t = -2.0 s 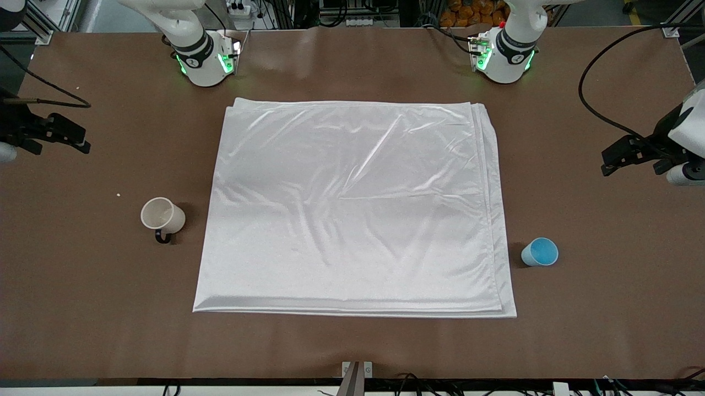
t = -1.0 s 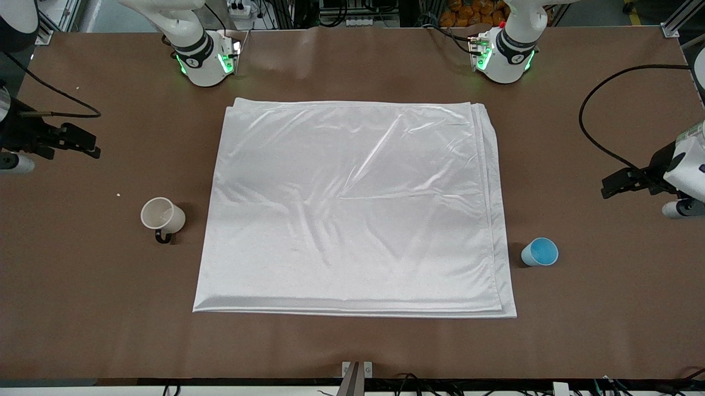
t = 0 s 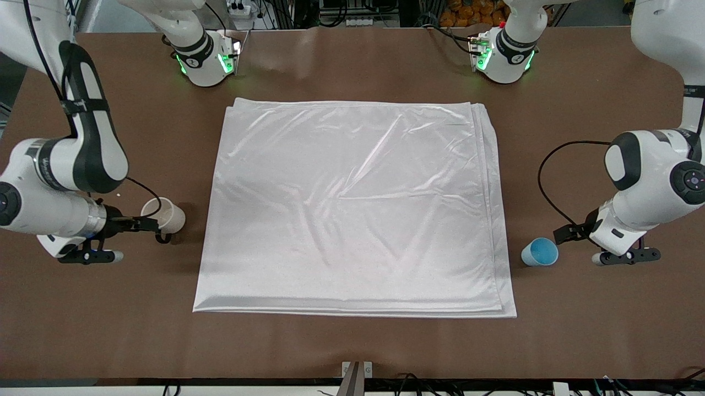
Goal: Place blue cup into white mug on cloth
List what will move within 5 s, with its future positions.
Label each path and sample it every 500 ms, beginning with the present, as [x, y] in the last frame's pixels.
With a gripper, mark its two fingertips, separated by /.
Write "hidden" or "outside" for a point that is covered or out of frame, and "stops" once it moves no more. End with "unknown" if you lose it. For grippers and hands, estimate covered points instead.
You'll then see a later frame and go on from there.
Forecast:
white mug with black handle: [163, 218] [163, 218] [163, 218] [163, 218] [172, 217] [196, 212] [245, 204] [302, 199] [329, 201] [341, 202] [343, 202]
blue cup: [540, 252] [540, 252] [540, 252] [540, 252] [539, 252] [534, 254] [527, 250] [509, 244] [486, 238] [462, 231] [439, 219]
robot's left gripper: [558, 242]/[591, 238] [547, 250]/[578, 247] [541, 252]/[571, 249] [540, 252]/[556, 251] [546, 255]/[547, 255] [542, 258]/[543, 258] [536, 254]/[537, 254] [518, 248]/[520, 248] [498, 243]/[499, 243] [469, 236]/[470, 236] [451, 222]/[452, 222]
robot's right gripper: [123, 228]/[155, 228] [143, 236]/[173, 235] [149, 235]/[172, 232] [159, 234]/[165, 233] [167, 233]/[173, 232] [193, 230]/[198, 230] [239, 220]/[244, 221] [291, 214]/[296, 216] [317, 215]/[322, 218] [330, 212]/[335, 216] [313, 213]/[336, 225]

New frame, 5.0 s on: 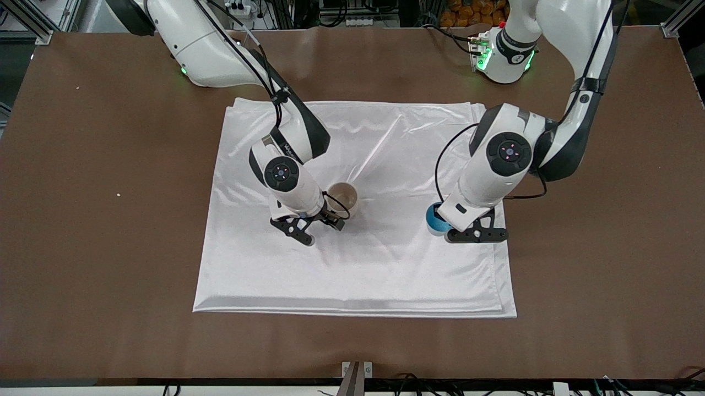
blue cup: [439, 219] [408, 202] [380, 189] [355, 186] [343, 191] [342, 195] stops
robot's left gripper: [451, 222]/[452, 222] [420, 207]/[422, 207] [394, 193]/[396, 193] [368, 190]/[370, 190] [355, 189]/[356, 189] [351, 192]/[352, 192] [337, 194]/[361, 193] [345, 180]/[380, 177] [429, 164]/[471, 159] [514, 175]/[559, 167] [563, 180]/[607, 174]
robot's right gripper: [313, 213]/[336, 225] [250, 226]/[279, 232] [199, 231]/[229, 230] [179, 221]/[209, 217] [159, 213]/[189, 207] [148, 197]/[179, 192] [111, 179]/[146, 174] [69, 165]/[110, 162] [51, 165]/[95, 162] [42, 161]/[87, 158] [38, 158]/[84, 155]

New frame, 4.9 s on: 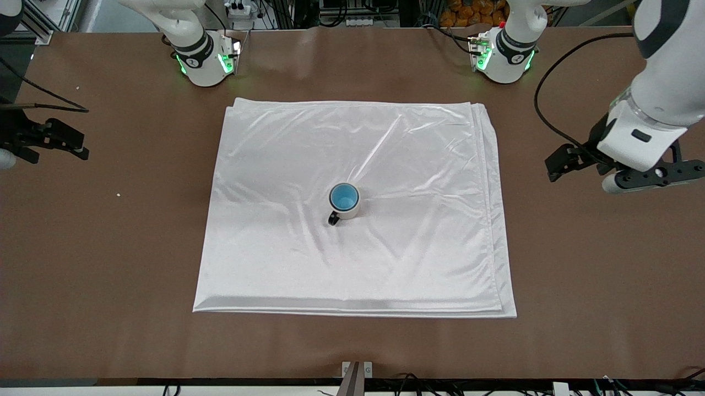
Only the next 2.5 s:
robot's left gripper: [552, 179]/[596, 172] [581, 182]/[625, 176] [584, 178]/[628, 171] [588, 173]/[633, 169] [593, 170]/[640, 170] [593, 169]/[640, 169]
robot's right gripper: [40, 159]/[86, 156] [30, 156]/[76, 154] stops

